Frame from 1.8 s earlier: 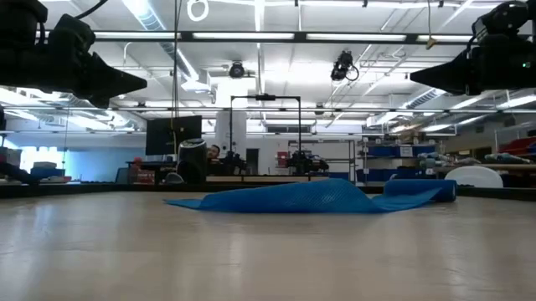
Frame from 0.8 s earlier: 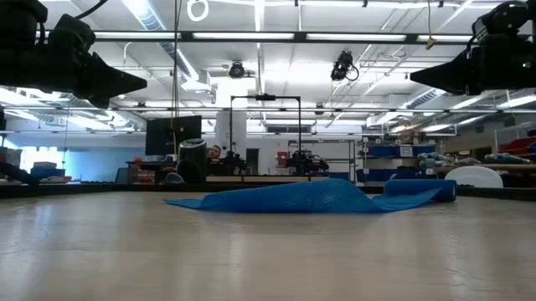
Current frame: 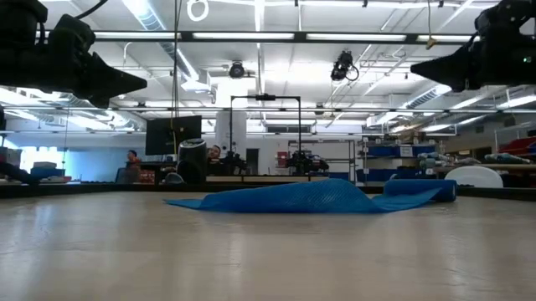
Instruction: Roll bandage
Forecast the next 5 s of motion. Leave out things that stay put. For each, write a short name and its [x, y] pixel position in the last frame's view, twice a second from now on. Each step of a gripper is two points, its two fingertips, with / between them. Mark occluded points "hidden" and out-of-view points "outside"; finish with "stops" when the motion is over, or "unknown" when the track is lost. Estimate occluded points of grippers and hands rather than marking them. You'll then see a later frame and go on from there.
blue bandage: [322, 196] [322, 196] [322, 196] [322, 196] [322, 196] [322, 196] [322, 196] [317, 195] [288, 188] [260, 181] [209, 171]
robot's right gripper: [410, 67]/[410, 67] [416, 40]/[416, 40] [403, 64]/[402, 66] [373, 48]/[372, 48] [302, 76]/[301, 80] [242, 143]/[246, 147] [228, 190]/[237, 194] [228, 191]/[235, 195] [224, 187]/[224, 187] [167, 136]/[168, 136] [133, 91]/[134, 92]

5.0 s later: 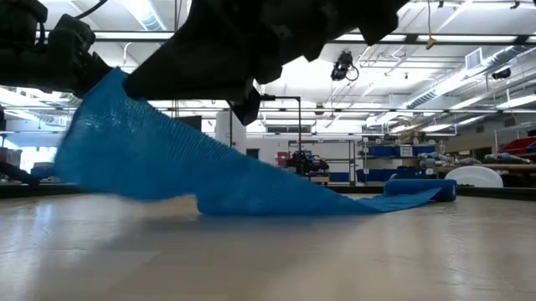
blue bandage: [209, 171] [218, 222] [218, 222] [218, 222] [218, 222] [218, 222] [218, 222] [218, 222] [228, 219] [244, 214] [261, 208]
robot's left gripper: [146, 84]/[146, 84] [146, 84]/[146, 83] [146, 84]/[146, 83] [146, 84]/[146, 83] [146, 83]/[146, 83] [146, 83]/[146, 83] [146, 66]/[146, 65] [150, 77]/[147, 71] [157, 86]/[154, 79] [164, 77]/[161, 70] [209, 48]/[207, 38]
robot's right gripper: [133, 91]/[134, 92] [117, 60]/[130, 85] [142, 22]/[151, 42] [280, 20]/[280, 20] [369, 77]/[369, 77] [407, 112]/[409, 113] [427, 159]/[434, 156] [427, 180]/[434, 181] [429, 190]/[434, 191] [402, 160]/[404, 161] [344, 59]/[344, 61]

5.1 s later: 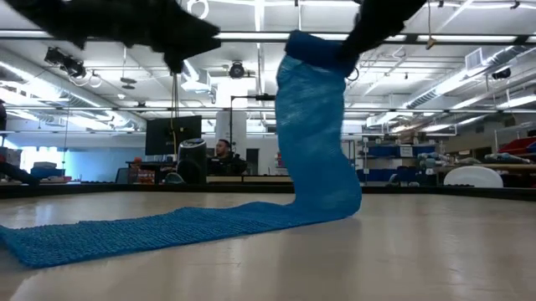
blue bandage: [264, 207] [261, 207] [263, 207] [270, 184] stops
robot's left gripper: [225, 41]/[223, 29] [270, 47]/[268, 33] [270, 41]/[269, 28] [270, 13]/[271, 1] [272, 18]/[273, 6] [273, 22]/[274, 9] [274, 27]/[275, 14] [285, 36]/[287, 25] [272, 22]/[273, 11] [277, 30]/[279, 20] [278, 27]/[280, 18]
robot's right gripper: [334, 58]/[334, 60] [319, 51]/[318, 51] [322, 48]/[321, 48] [325, 44]/[325, 45] [325, 43]/[325, 44] [324, 41]/[323, 42] [323, 40]/[323, 41] [329, 48]/[329, 49] [323, 42]/[323, 43] stops

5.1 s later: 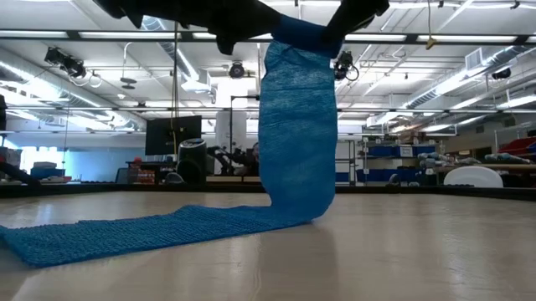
blue bandage: [268, 181] [261, 170] [254, 159] [259, 140] [262, 137] [259, 142] [257, 143] [252, 145] [256, 75] [255, 48] [247, 43]
robot's left gripper: [280, 27]/[281, 19] [286, 30]/[287, 26] [278, 24]/[278, 23] outside [242, 45]/[242, 45] [238, 49]/[238, 49] [236, 52]/[236, 51] [236, 55]/[236, 55] [230, 66]/[231, 66] [231, 52]/[232, 52] [216, 67]/[216, 67]
robot's right gripper: [322, 40]/[322, 41] [322, 40]/[322, 42] [331, 1]/[333, 8] [330, 47]/[327, 52] [284, 144]/[279, 147] [253, 191]/[254, 189] [253, 204]/[255, 202] [263, 206]/[263, 206] outside outside outside

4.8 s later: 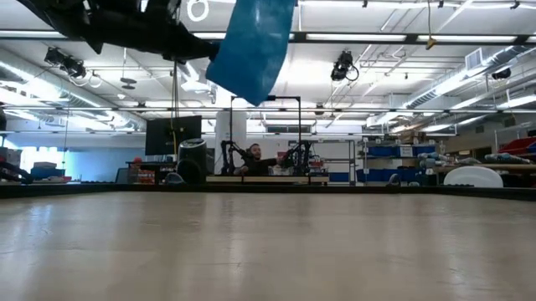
blue bandage: [253, 42] [239, 45] [233, 46] hidden hidden [246, 10] [236, 71] [230, 64] [224, 56] [220, 48] [226, 35]
robot's left gripper: [220, 52]/[220, 52] [204, 86]/[204, 86] [194, 90]/[194, 89] [180, 43]/[179, 42] outside outside outside outside outside outside outside
robot's right gripper: outside outside outside outside outside [289, 55]/[289, 55] [282, 66]/[290, 66] [332, 71]/[341, 70] [279, 56]/[282, 73] [248, 57]/[257, 78] [248, 59]/[252, 72]

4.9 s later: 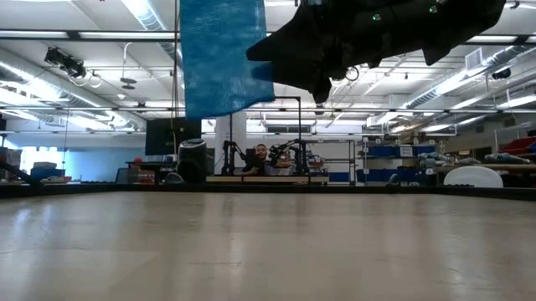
blue bandage: [224, 38] [229, 25] hidden hidden hidden [196, 17] [215, 12] [233, 8] [235, 6] [232, 6] [234, 10]
robot's left gripper: outside outside outside outside [160, 38]/[160, 38] [165, 22]/[164, 22] outside outside outside outside outside
robot's right gripper: [248, 57]/[252, 73] [255, 39]/[254, 40] outside outside outside outside outside [248, 12]/[251, 16] outside outside outside/[269, 11]

